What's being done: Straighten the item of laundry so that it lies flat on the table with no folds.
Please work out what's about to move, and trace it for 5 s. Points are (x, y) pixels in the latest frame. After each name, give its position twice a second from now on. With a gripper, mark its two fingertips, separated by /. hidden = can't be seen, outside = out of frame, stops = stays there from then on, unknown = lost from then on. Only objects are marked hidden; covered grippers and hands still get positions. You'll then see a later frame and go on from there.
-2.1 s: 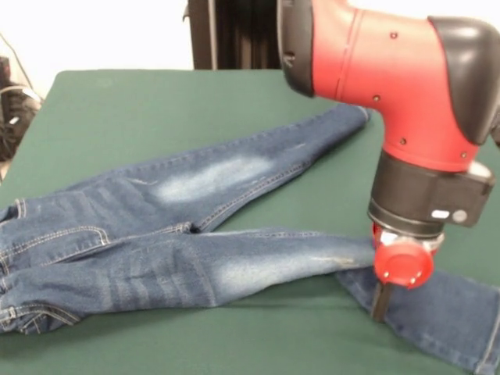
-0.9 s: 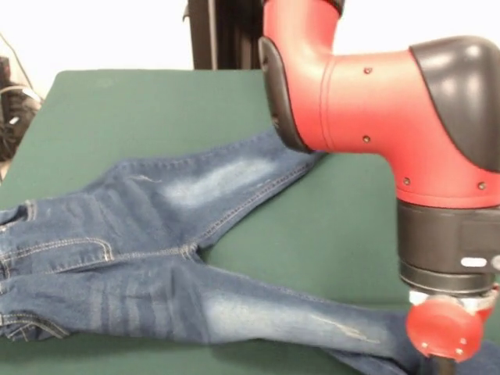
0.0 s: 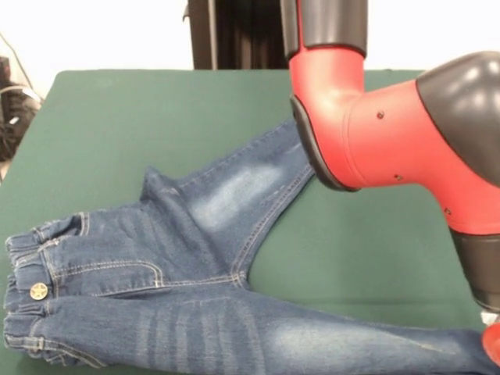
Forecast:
gripper: outside outside outside outside (407, 234)/(416, 195) (221, 146)/(248, 113) (101, 99)/(132, 70) (69, 48)/(100, 24) outside/(10, 15) outside outside

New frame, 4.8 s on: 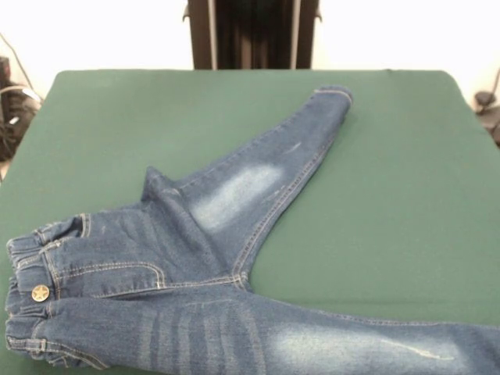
gripper: outside outside/(6, 50) outside/(28, 47) (7, 78)/(36, 59) (26, 94)/(54, 74) (63, 137)/(87, 114) (88, 168)/(107, 143) (101, 185)/(118, 160) (93, 190)/(110, 164) (45, 181)/(66, 156) (27, 192)/(49, 167)

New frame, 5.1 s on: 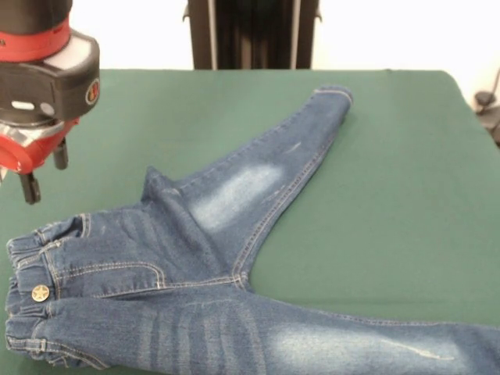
blue jeans: (225, 274) (225, 274) (225, 274) (225, 274) (225, 274) (225, 275) (225, 275) (225, 276) (226, 274) (228, 268) (229, 264)
gripper: (31, 197)/(52, 172) (41, 215)/(61, 190) (49, 242)/(67, 215) (51, 257)/(69, 229) (40, 260)/(59, 233) (39, 281)/(57, 254) (38, 280)/(46, 266) (40, 278)/(41, 277) (44, 266)/(45, 265) (62, 211)/(63, 210) (56, 200)/(57, 199)

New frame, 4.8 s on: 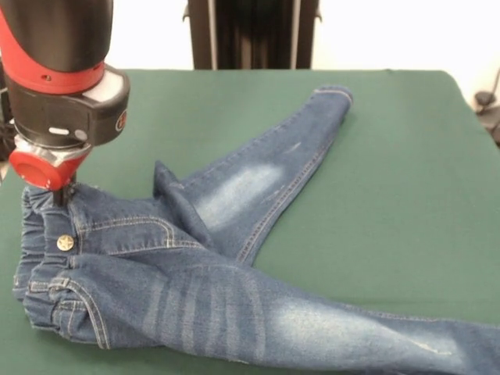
gripper: (58, 199)/(58, 198) (55, 201)/(56, 201) (52, 206)/(62, 194) (49, 210)/(68, 188) (45, 201)/(65, 178) outside/(24, 140) (11, 165)/(39, 138) (60, 170)/(86, 140) (111, 176)/(134, 145) (182, 175)/(200, 145) (235, 153)/(248, 125)

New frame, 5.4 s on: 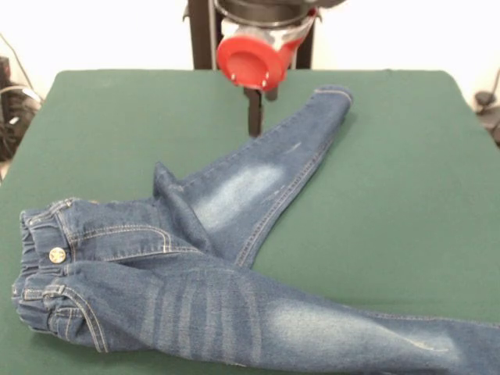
gripper: (251, 129)/(263, 102) (252, 91)/(265, 67) (247, 95)/(261, 72) (233, 110)/(248, 89) (256, 115)/(269, 95) (287, 129)/(297, 108) (292, 140)/(302, 119) (293, 133)/(304, 113) (289, 127)/(300, 108) (304, 124)/(315, 105) (341, 124)/(352, 105)

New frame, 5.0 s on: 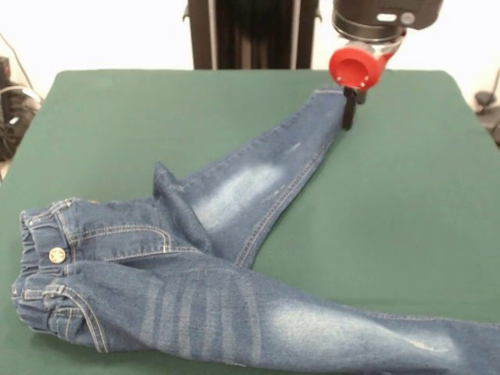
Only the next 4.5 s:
gripper: (345, 126)/(355, 107) (333, 127)/(344, 109) (320, 120)/(332, 103) (321, 106)/(334, 91) (330, 113)/(344, 98) (339, 131)/(352, 118) (350, 130)/(362, 117) (333, 111)/(346, 98) (317, 102)/(330, 90) (295, 119)/(307, 108)

